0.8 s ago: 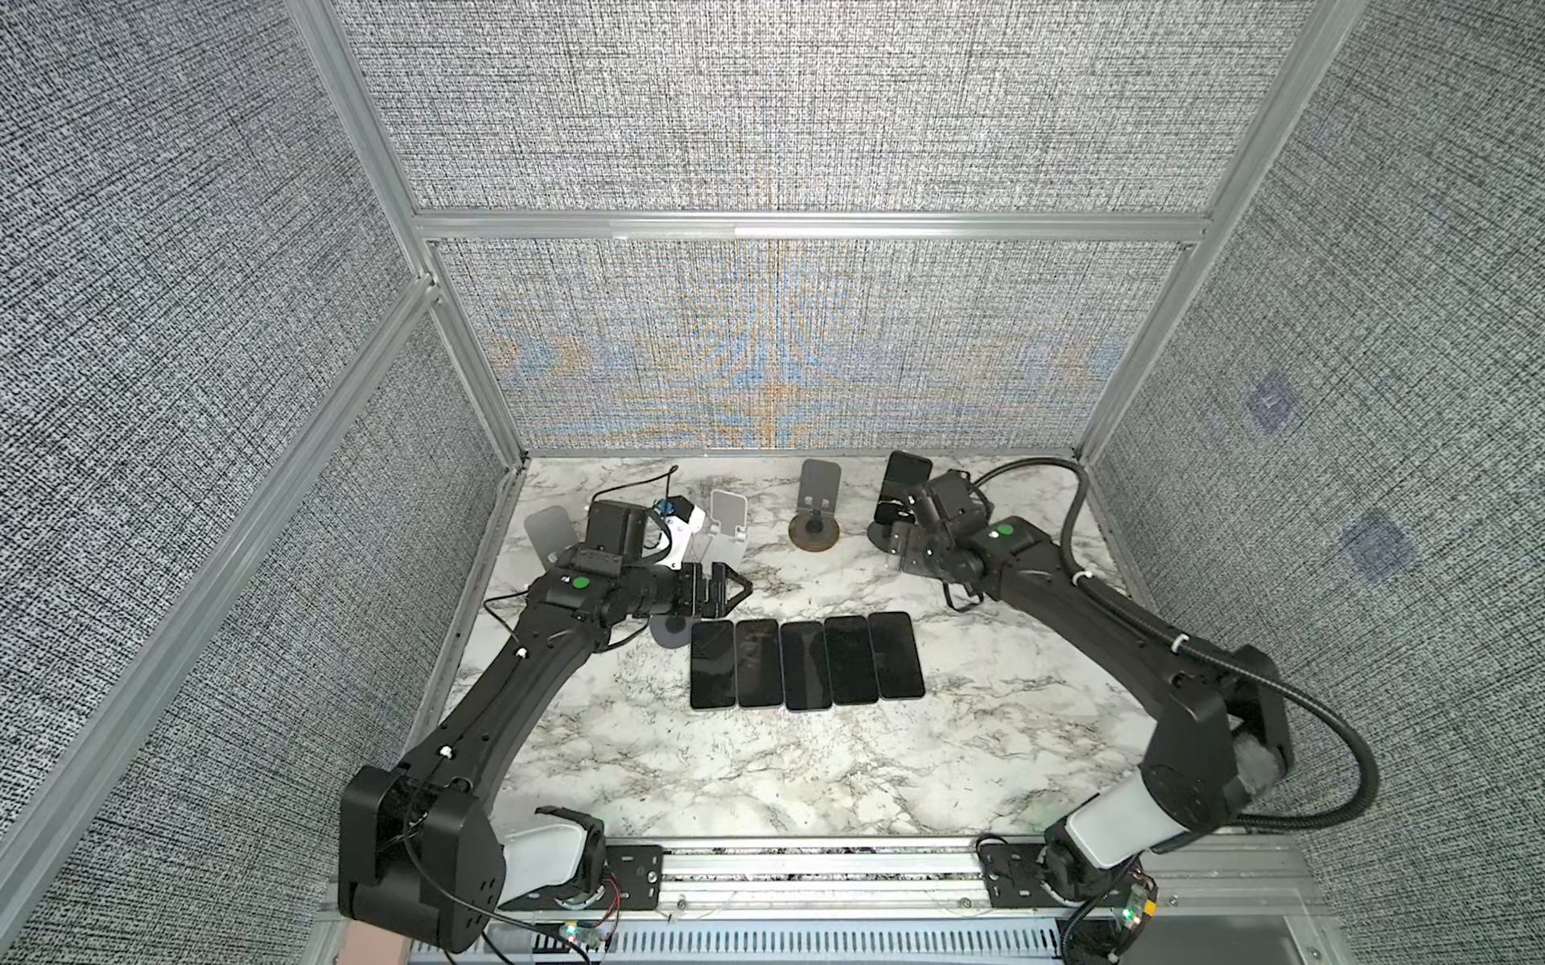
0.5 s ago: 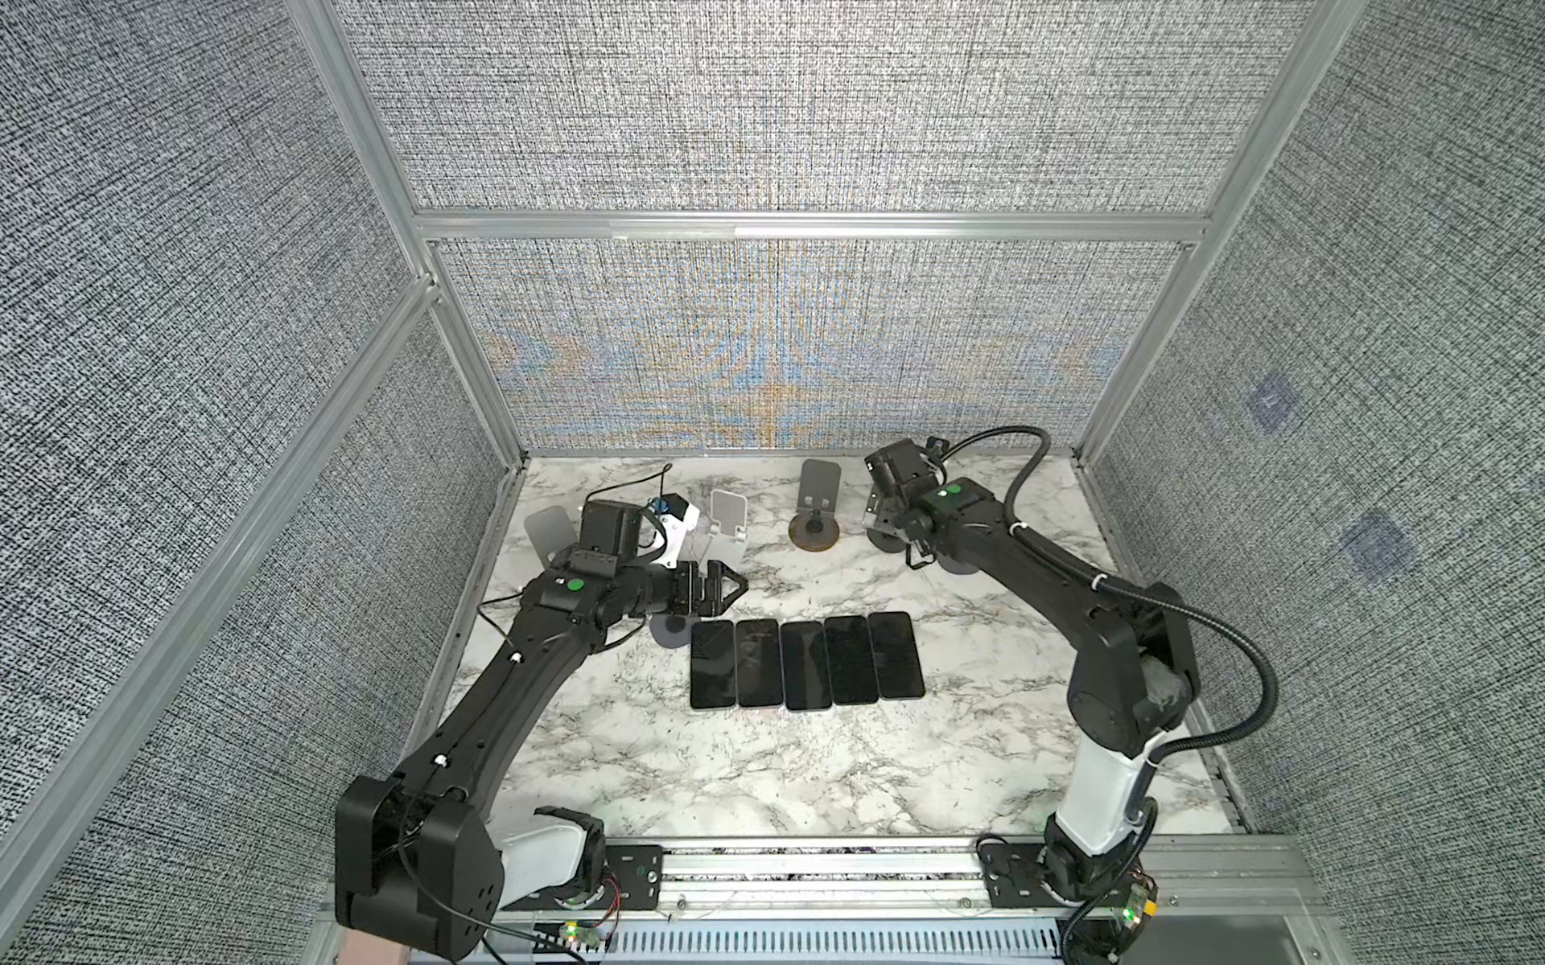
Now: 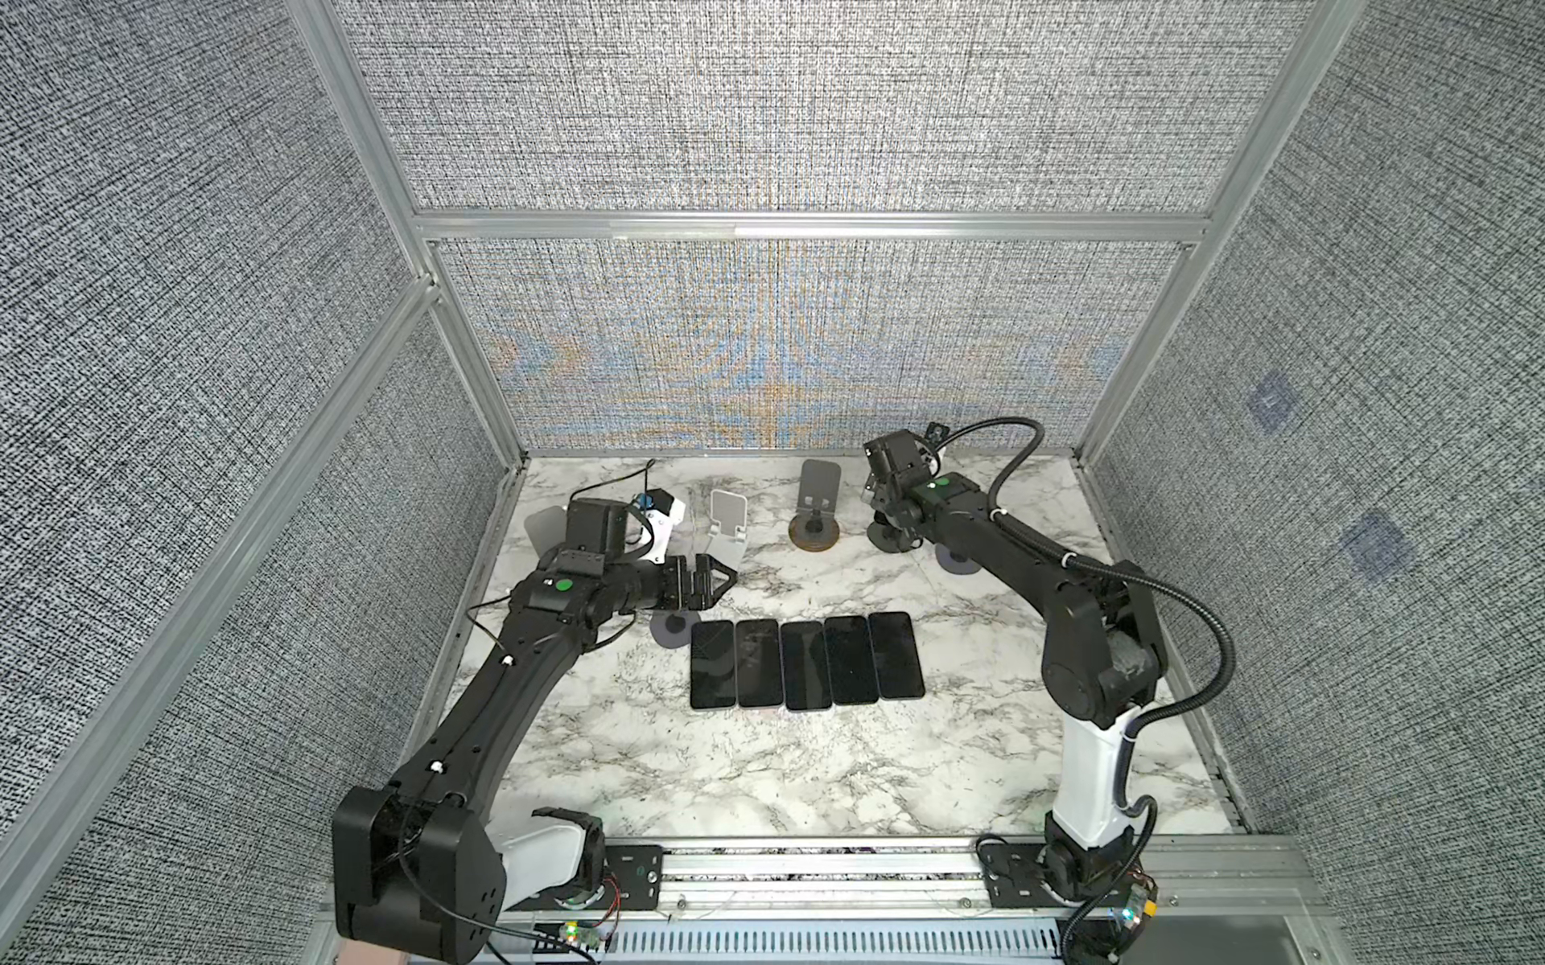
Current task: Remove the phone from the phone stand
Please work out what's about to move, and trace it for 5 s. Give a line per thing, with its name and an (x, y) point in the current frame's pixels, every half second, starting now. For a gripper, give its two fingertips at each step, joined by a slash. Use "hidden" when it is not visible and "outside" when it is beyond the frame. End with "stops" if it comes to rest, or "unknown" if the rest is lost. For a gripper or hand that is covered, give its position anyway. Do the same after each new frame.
black smartphone: (903, 487) (903, 487) (903, 487) (903, 487) (906, 491) (934, 528) (948, 604) (949, 651) stops
robot's right gripper: (886, 482)/(940, 502) (873, 474)/(926, 492) (881, 477)/(926, 493) (884, 484)/(920, 496) (888, 483)/(925, 494) (913, 521)/(954, 524) (943, 649)/(983, 643) (926, 654)/(963, 651) stops

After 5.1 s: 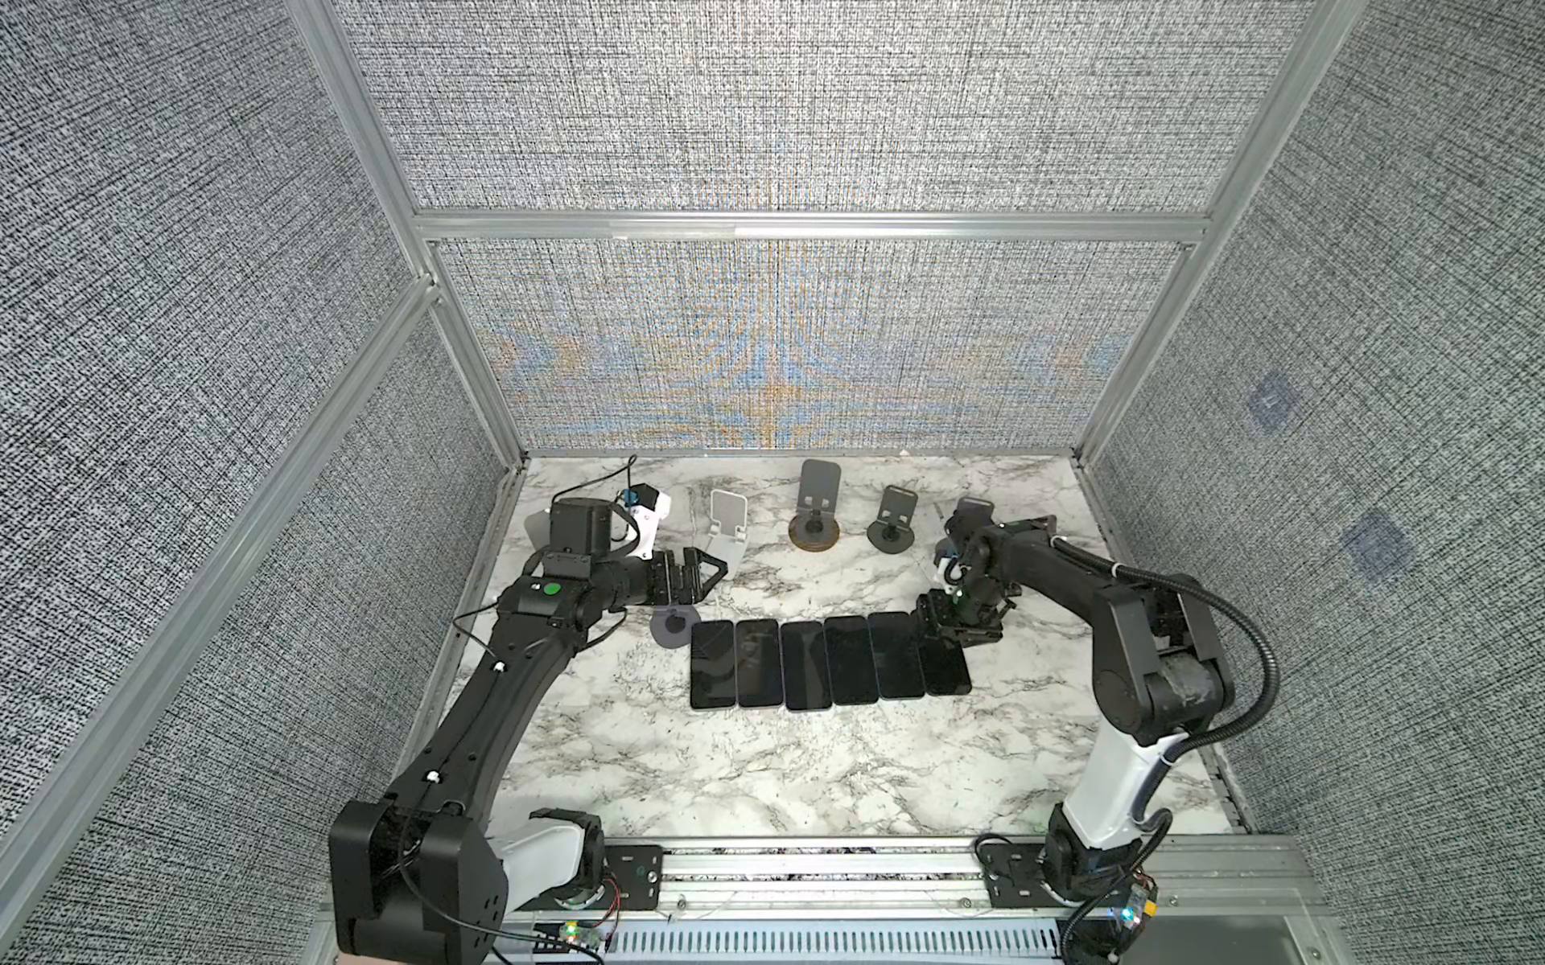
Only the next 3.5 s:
robot's left gripper: (677, 570)/(725, 569) (665, 569)/(715, 568) (573, 608)/(637, 595) (538, 619)/(601, 606) (556, 586)/(617, 578) stops
robot's right gripper: (917, 642)/(959, 645) (929, 623)/(985, 625) (970, 612)/(1031, 611) (974, 589)/(1036, 589) stops

